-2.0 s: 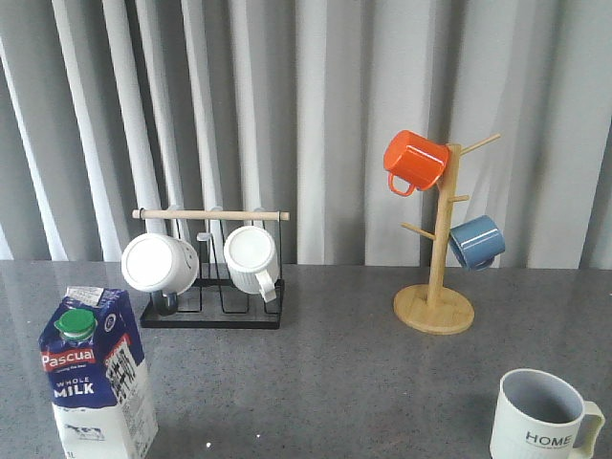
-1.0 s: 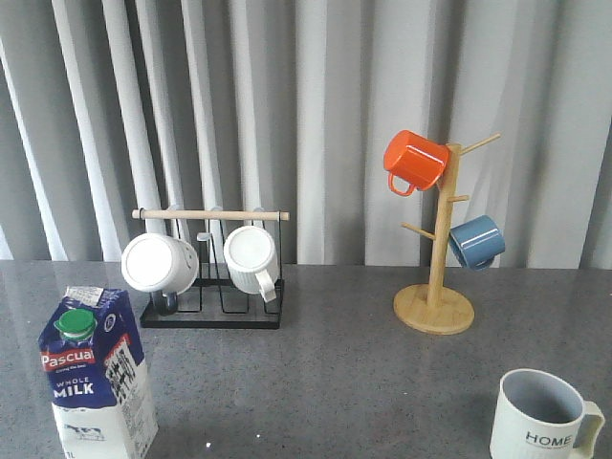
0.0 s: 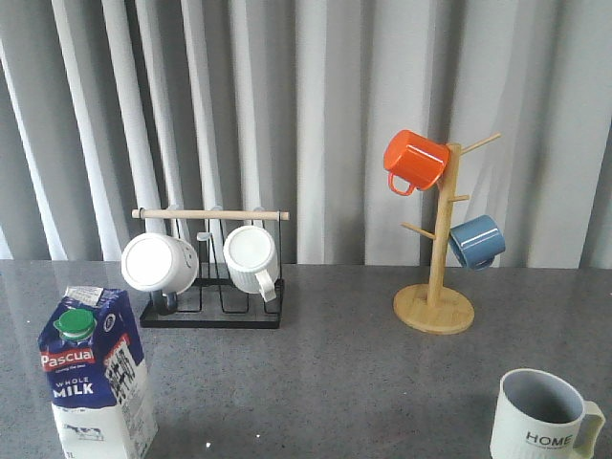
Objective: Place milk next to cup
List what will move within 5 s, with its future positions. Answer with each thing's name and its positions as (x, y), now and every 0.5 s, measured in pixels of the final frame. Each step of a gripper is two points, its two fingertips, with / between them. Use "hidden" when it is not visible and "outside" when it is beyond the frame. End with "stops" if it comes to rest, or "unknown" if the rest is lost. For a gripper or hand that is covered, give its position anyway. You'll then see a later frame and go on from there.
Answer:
white HOME mug: (543, 421) (543, 421) (543, 421) (543, 421) (543, 421) (543, 421) (543, 421) (543, 421) (543, 421) (529, 416) (498, 405)

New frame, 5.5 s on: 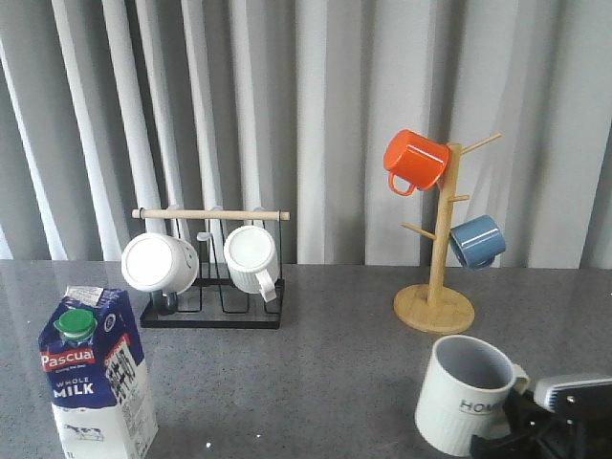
white HOME mug: (467, 395) (426, 401) (385, 407) (362, 410) stops
robot's right gripper: (527, 398)/(530, 398) (433, 415)/(436, 415) (425, 414)/(427, 414) (410, 432)/(420, 430) (413, 429)/(431, 424) (432, 441)/(452, 434) (542, 392)/(565, 384) outside outside stops

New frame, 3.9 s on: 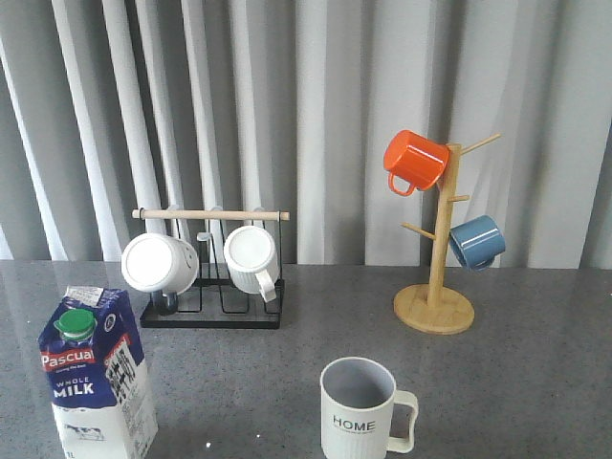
robot's left gripper: outside outside outside outside/(2, 283) outside/(23, 315) (34, 360)/(90, 367) (46, 357)/(99, 359) (58, 346)/(110, 348) (68, 346)/(119, 347) (82, 344)/(116, 345) (78, 344)/(112, 344)

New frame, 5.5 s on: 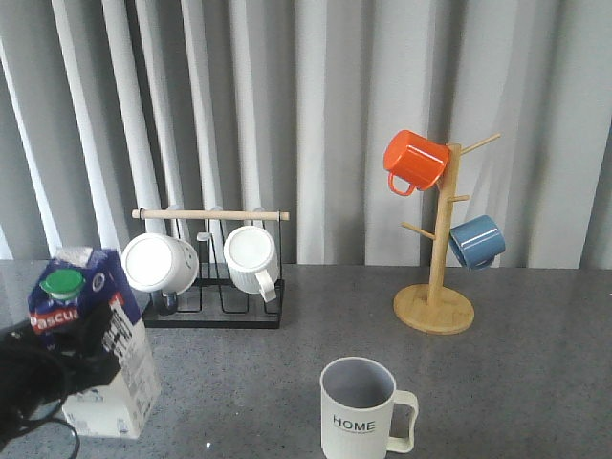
blue and white milk carton: (95, 342) (77, 323) (161, 326) (250, 352) (275, 367) (279, 372) stops
robot's left gripper: (66, 300)/(101, 298) outside/(18, 282) (123, 285)/(165, 275) (241, 314)/(280, 311) (261, 321)/(298, 320) (264, 336)/(300, 335) (264, 335)/(300, 334) (264, 335)/(300, 334) (264, 340)/(299, 339) (261, 360)/(323, 360) (251, 319)/(320, 317)

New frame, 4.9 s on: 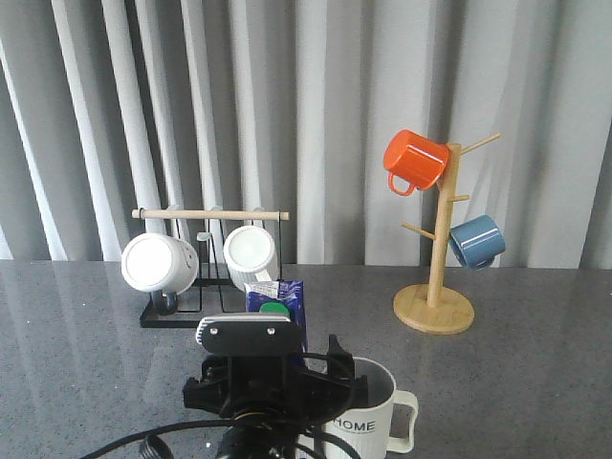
robot's left gripper: (256, 343)/(323, 342) (217, 185)/(275, 179) (135, 82)/(135, 82) (349, 173)/(349, 173) (179, 263)/(179, 263) outside outside outside stops

